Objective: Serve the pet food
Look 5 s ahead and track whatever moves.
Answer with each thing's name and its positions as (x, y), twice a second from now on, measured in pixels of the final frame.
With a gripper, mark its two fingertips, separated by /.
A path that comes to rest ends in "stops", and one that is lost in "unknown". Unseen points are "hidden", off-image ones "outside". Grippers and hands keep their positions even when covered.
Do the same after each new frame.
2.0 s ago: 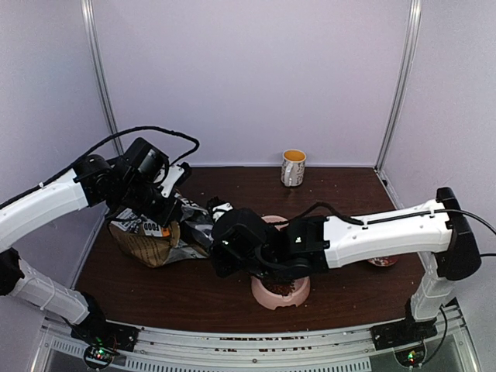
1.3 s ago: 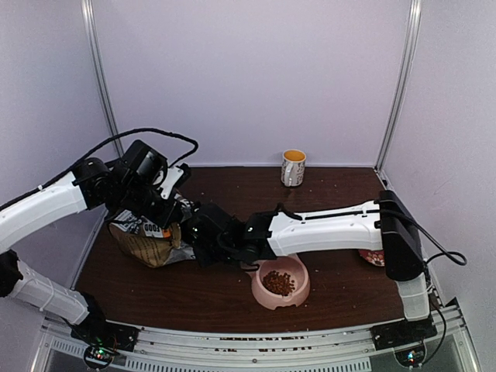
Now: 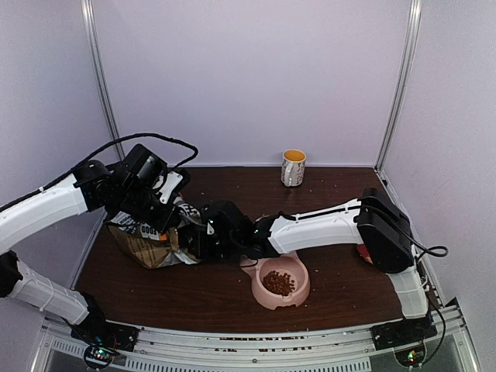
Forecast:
metal scoop: hidden hidden (189, 240) (190, 238) (192, 238) (195, 239) (198, 240) (200, 239) (204, 237) (207, 236) (212, 237)
robot's left gripper: (179, 222)/(179, 222) (177, 222)/(177, 223) (174, 220)/(174, 220) (171, 217)/(172, 217) stops
robot's right gripper: (190, 252)/(192, 252) (185, 253)/(187, 254) (189, 251)/(190, 253) (193, 247)/(194, 249) (196, 242)/(198, 243) (204, 243)/(205, 245) (207, 244)/(209, 245) (209, 243)/(210, 245) (212, 243)/(213, 245) (217, 243)/(218, 245) (221, 242)/(222, 244)

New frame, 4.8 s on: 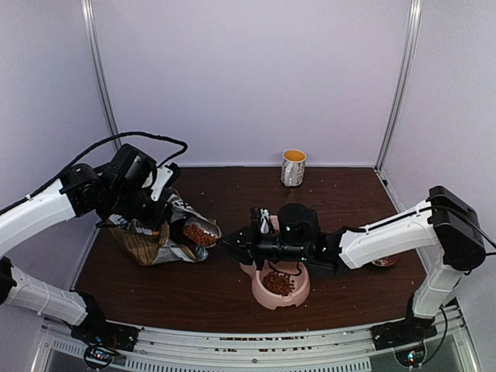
metal scoop: (210, 236) (215, 237) (220, 238) (230, 236) (239, 234) (252, 232) (268, 229) (284, 226) (293, 227) (293, 232) (294, 234)
robot's right gripper: (219, 242)/(220, 244) (224, 244)/(225, 246) (230, 244)/(231, 246) (239, 243)/(240, 245) (249, 242)/(250, 244) (263, 237)/(264, 240) (280, 232)/(280, 234) (297, 228)/(297, 230) (300, 238)/(301, 240) stops

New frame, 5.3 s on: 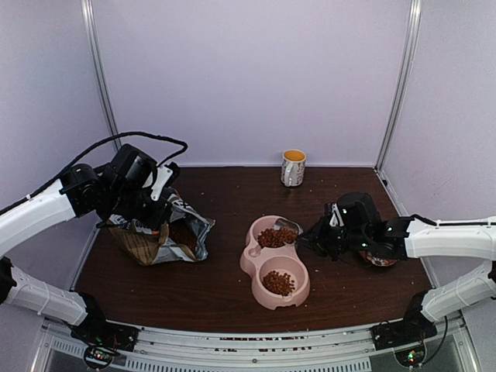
metal scoop: (295, 233) (296, 233) (297, 233) (297, 234) (297, 231) (295, 232) (294, 232) (312, 215) (327, 215) (324, 223) (318, 229)
robot's right gripper: (298, 239)/(300, 241) (299, 238)/(300, 240) (299, 239)/(301, 240) (300, 239)/(301, 240) (299, 236)/(301, 237) (295, 238)/(297, 239) (295, 239)/(298, 239) (307, 214)/(309, 215) (327, 219)/(329, 220) (321, 227)/(324, 230) (319, 239)/(330, 248)

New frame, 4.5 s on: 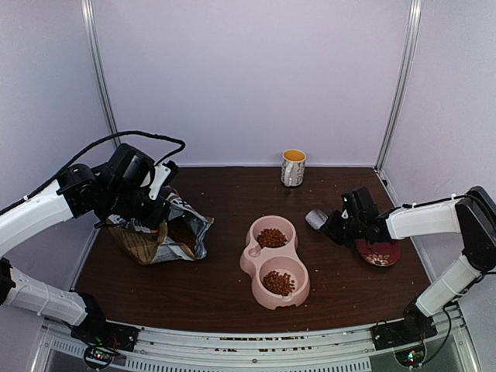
pet food bag: (160, 231) (160, 231) (160, 231) (160, 231) (162, 233) (164, 236) (164, 237) (164, 238) (164, 238) (165, 238) (172, 239)
metal scoop: (323, 223) (318, 230) (318, 236) (322, 241) (325, 249) (325, 253) stops
robot's left gripper: (167, 211)/(167, 211) (167, 211)/(167, 211) (167, 211)/(167, 211) (168, 212)/(168, 212) (167, 218)/(167, 218) (171, 217)/(171, 217) (170, 218)/(170, 218) (171, 220)/(171, 220) (171, 222)/(171, 222) (171, 223)/(171, 223) (162, 204)/(176, 215)
robot's right gripper: (321, 229)/(325, 232) (318, 238)/(330, 248) (318, 244)/(343, 255) (323, 240)/(352, 246) (290, 233)/(320, 228) (240, 244)/(270, 233) (212, 236)/(239, 236) (204, 241)/(223, 246) (202, 244)/(213, 248) (209, 240)/(209, 240) (221, 237)/(221, 237)

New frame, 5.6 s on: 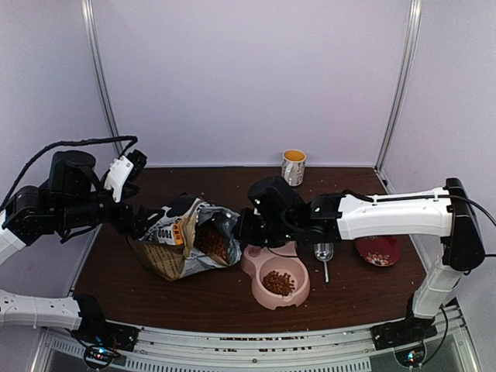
pet food bag: (185, 239) (195, 237) (199, 236) (201, 236) (201, 236) (203, 236) (203, 234) (201, 233) (201, 233) (206, 231) (218, 226)
pink double pet bowl: (275, 263) (275, 263) (275, 263) (275, 263) (275, 263) (275, 263) (275, 263) (275, 263) (275, 263) (277, 264) (291, 269)
robot's left gripper: (139, 190)/(163, 213) (154, 207)/(168, 235) (173, 232)/(180, 260) (187, 240)/(191, 262) (193, 241)/(197, 260) (195, 240)/(197, 250) (196, 243)/(198, 255) (195, 241)/(198, 258) (195, 238)/(196, 241) (187, 233)/(187, 233) (162, 219)/(162, 219)
robot's right gripper: (235, 229)/(235, 229) (243, 224)/(243, 224) (249, 220)/(249, 220) (248, 221)/(248, 221) (244, 222)/(244, 222) (243, 222)/(243, 222) (241, 218)/(241, 218) (240, 216)/(240, 216) (239, 215)/(239, 215) (243, 211)/(243, 211) (255, 194)/(255, 194)

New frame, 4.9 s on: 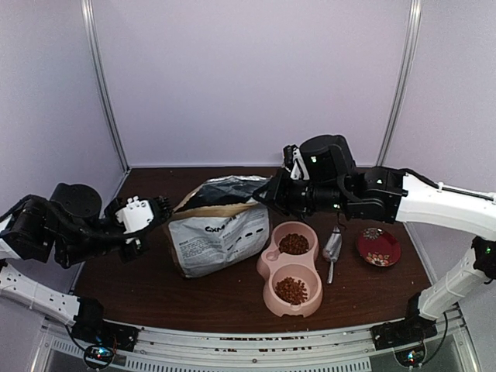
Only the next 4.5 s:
robot's right gripper: (256, 194)/(256, 194) (247, 181)/(257, 185) (280, 159)/(305, 152) (302, 174)/(325, 152) (292, 209)/(299, 173) (287, 210)/(283, 171) (257, 191)/(252, 156) (238, 187)/(231, 158) (236, 188)/(230, 167) (237, 185)/(234, 174)

